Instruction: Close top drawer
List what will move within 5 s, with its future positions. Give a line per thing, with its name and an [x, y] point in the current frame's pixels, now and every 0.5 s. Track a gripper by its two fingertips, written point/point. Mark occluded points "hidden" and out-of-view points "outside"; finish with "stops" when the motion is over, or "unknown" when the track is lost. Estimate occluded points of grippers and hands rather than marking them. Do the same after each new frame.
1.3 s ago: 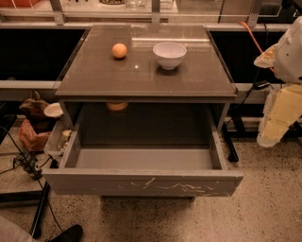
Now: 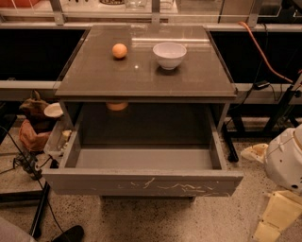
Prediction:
grey scratched drawer: [143, 150] [143, 150] [143, 150] [143, 150] [143, 150] [143, 145] [144, 140] [144, 135] [144, 133] [144, 132] [144, 129]
robot gripper: [242, 154]/[252, 240] [223, 168]/[235, 240] [205, 182]/[217, 240] [191, 187]/[203, 240] [181, 180]/[191, 240] [177, 174]/[188, 238] [174, 164]/[185, 226] [172, 151]/[180, 210] [170, 146]/[178, 203] [168, 144]/[177, 200] [167, 140]/[176, 195]

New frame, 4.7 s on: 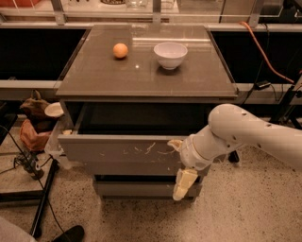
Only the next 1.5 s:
grey scratched drawer: [144, 131] [144, 128] [144, 125] [144, 123]
robot gripper: [168, 143]/[177, 199] [167, 139]/[176, 193] [165, 132]/[174, 184] [165, 127]/[173, 177]

